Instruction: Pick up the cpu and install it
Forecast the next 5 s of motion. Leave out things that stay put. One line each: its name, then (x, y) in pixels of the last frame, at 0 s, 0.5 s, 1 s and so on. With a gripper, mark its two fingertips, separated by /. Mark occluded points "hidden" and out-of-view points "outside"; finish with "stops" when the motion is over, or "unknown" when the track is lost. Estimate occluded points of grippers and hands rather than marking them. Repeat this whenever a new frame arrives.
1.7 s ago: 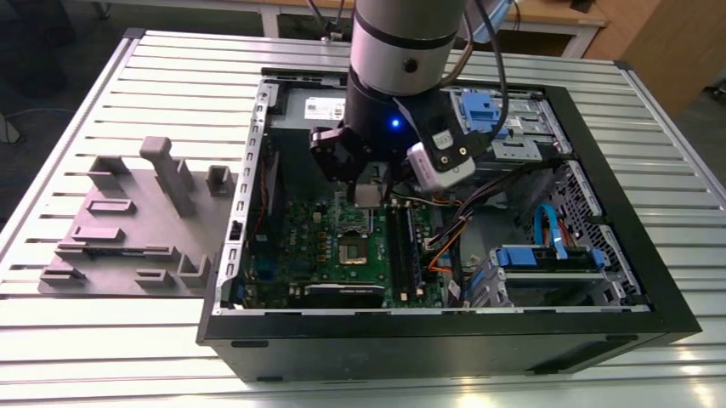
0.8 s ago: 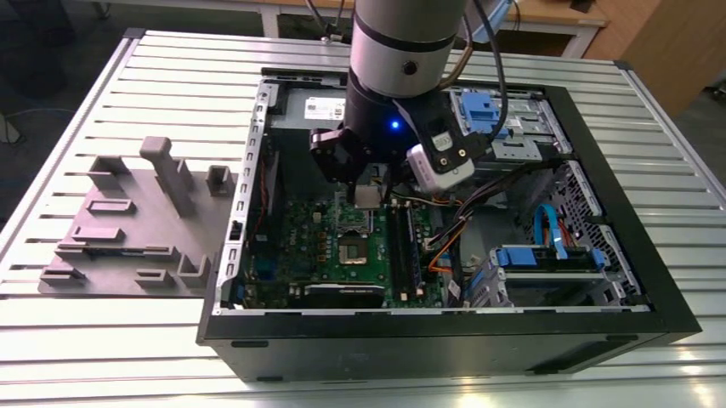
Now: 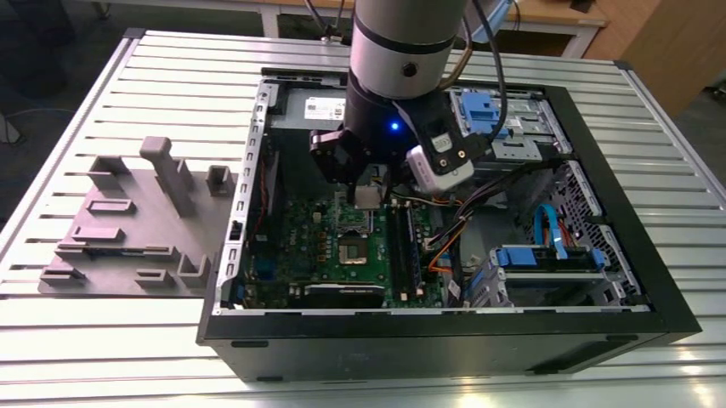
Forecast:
silver square CPU: (368, 198) (367, 200) (367, 202) (367, 203) (366, 205) (366, 207) (366, 209) (366, 211) stops
gripper: (386, 200)/(356, 201) (385, 201)/(356, 202) (385, 203)/(356, 204) (385, 205)/(356, 206) (384, 208)/(356, 208) (384, 210)/(355, 211) (384, 212)/(355, 213) stops

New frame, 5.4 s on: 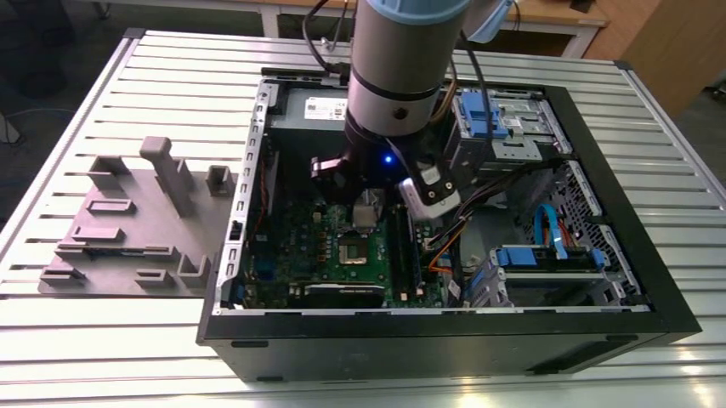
silver square CPU: (364, 216) (364, 221) (363, 226) (362, 231) (360, 236) (358, 240) (357, 243) (355, 245) stops
gripper: (382, 219)/(355, 219) (382, 222)/(355, 223) (382, 227)/(354, 228) (380, 232)/(353, 232) (379, 240)/(352, 241) (377, 243)/(351, 244) (376, 247)/(349, 247) (374, 248)/(347, 249) stops

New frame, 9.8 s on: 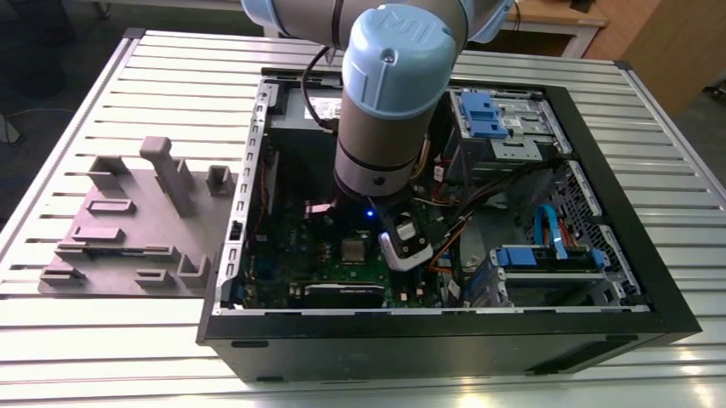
gripper: (374, 254)/(343, 254) (375, 253)/(344, 252) (375, 249)/(343, 248) (372, 247)/(347, 247) (363, 247)/(355, 247) stops

